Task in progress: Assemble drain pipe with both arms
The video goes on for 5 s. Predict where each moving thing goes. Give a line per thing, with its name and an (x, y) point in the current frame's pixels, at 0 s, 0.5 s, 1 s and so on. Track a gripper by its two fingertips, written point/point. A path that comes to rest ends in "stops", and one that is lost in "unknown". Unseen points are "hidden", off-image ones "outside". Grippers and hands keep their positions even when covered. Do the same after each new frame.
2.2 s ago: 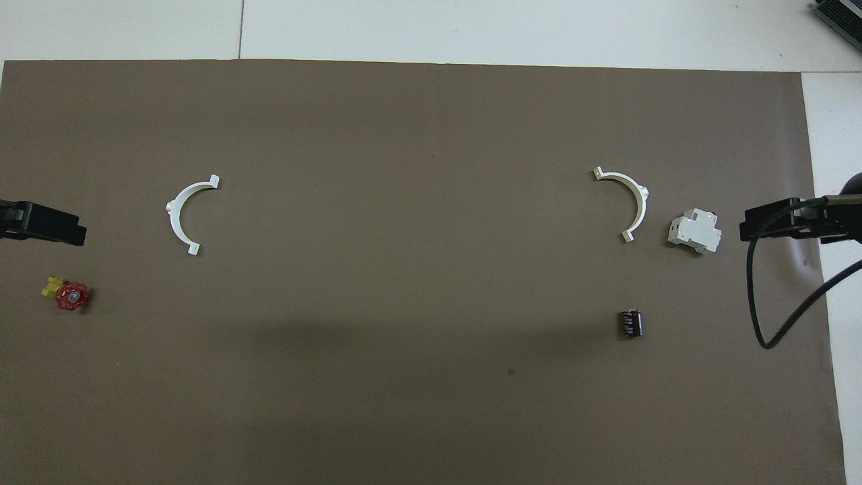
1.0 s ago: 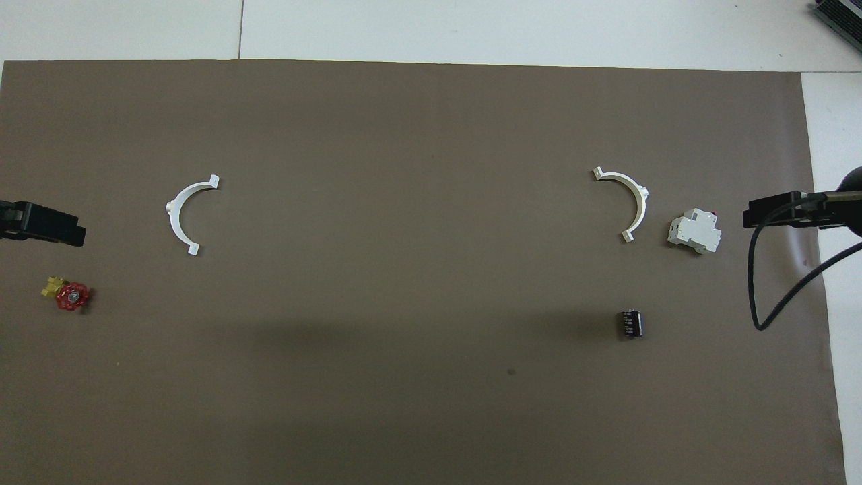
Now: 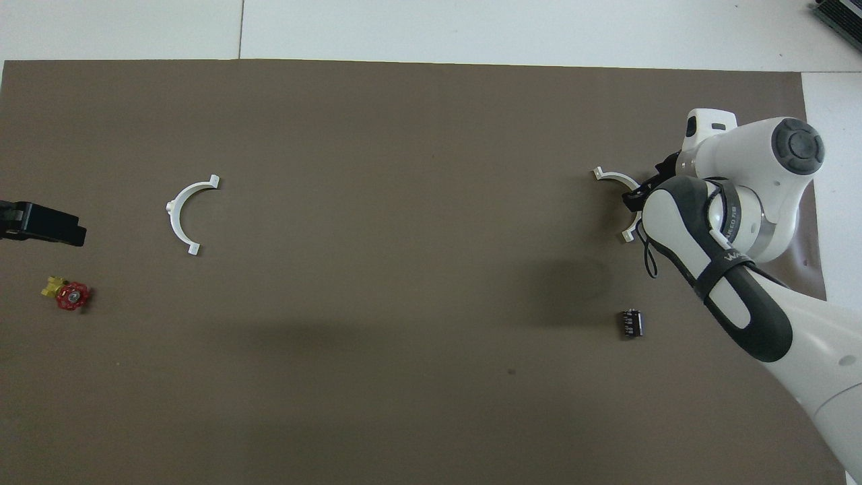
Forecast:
white half-ring pipe clamp: (622, 205) (622, 205) (621, 205) (561, 211) (498, 219) (456, 234) (429, 248) stops
robot's left gripper: (75, 235)/outside (75, 235)/outside (75, 235)/outside (75, 235)/outside (75, 235)/outside (75, 235)/outside (75, 235)/outside (75, 232)/outside (88, 207)/(17, 204) (130, 186)/(70, 184) (165, 198)/(115, 196)
robot's right gripper: (660, 171)/(630, 198) (644, 182)/(625, 199) (637, 188)/(630, 193) (579, 195)/(571, 199) (506, 213)/(497, 217) (455, 232)/(446, 235) (450, 236)/(441, 240) (447, 239)/(439, 243) (446, 241)/(437, 245) (460, 231)/(424, 243) (544, 191)/(491, 193)

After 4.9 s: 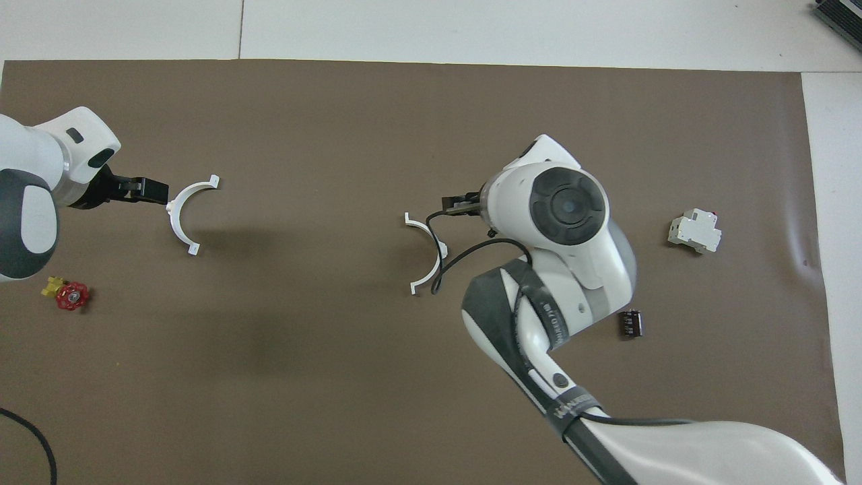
white half-ring pipe clamp: (193, 214) (193, 214) (193, 214) (193, 214) (193, 214) (197, 209) (220, 207) (319, 218) (362, 233) (381, 249) (386, 257)
robot's left gripper: (161, 196)/(107, 194) (187, 205)/(144, 202) (188, 202)/(149, 198) (182, 203)/(151, 200) (178, 204)/(160, 202) (181, 204)/(171, 203) (234, 202)/(224, 202) (308, 216)/(298, 216) (352, 233)/(342, 233) (372, 253)/(362, 253) (376, 256)/(366, 257)
robot's right gripper: (519, 199)/(467, 203) (676, 183)/(617, 172) (822, 224)/(751, 213) outside/(784, 224) (845, 240)/(767, 230) (834, 245)/(759, 235) stops

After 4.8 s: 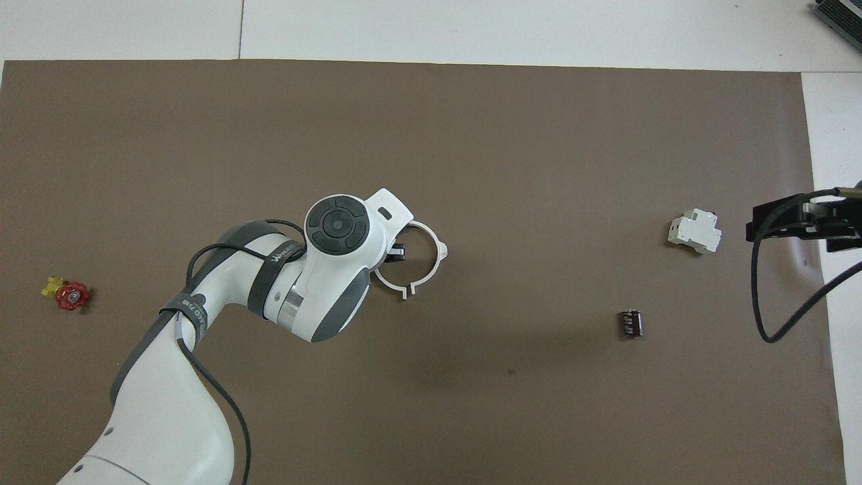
robot's left gripper: (375, 257)/(365, 257) (376, 255)/(366, 255) (376, 254)/(366, 254) (376, 253)/(367, 254) (376, 254)/(366, 255) (378, 253)/(368, 253) (378, 253)/(368, 254) (379, 250)/(369, 251) (396, 248)/(351, 251) (357, 236)/(307, 241) (244, 238)/(187, 235)

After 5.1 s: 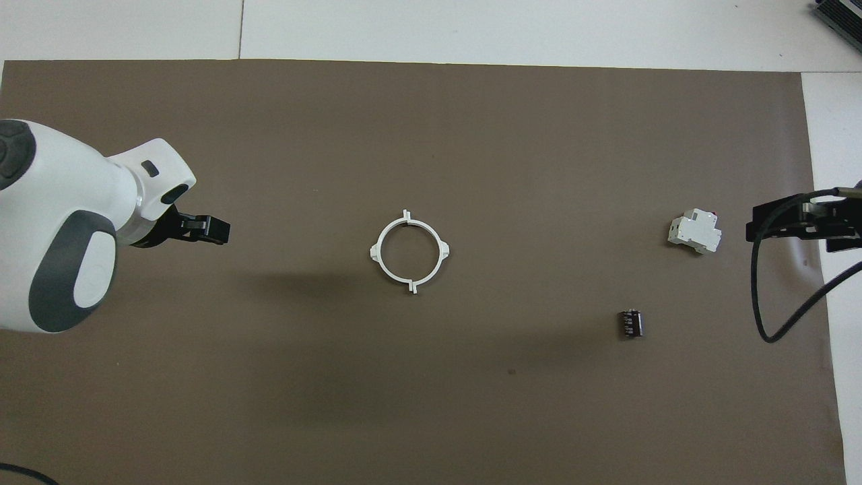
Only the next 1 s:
robot's left gripper: (220, 236)/(162, 232) (129, 211)/(63, 207) (72, 204)/outside

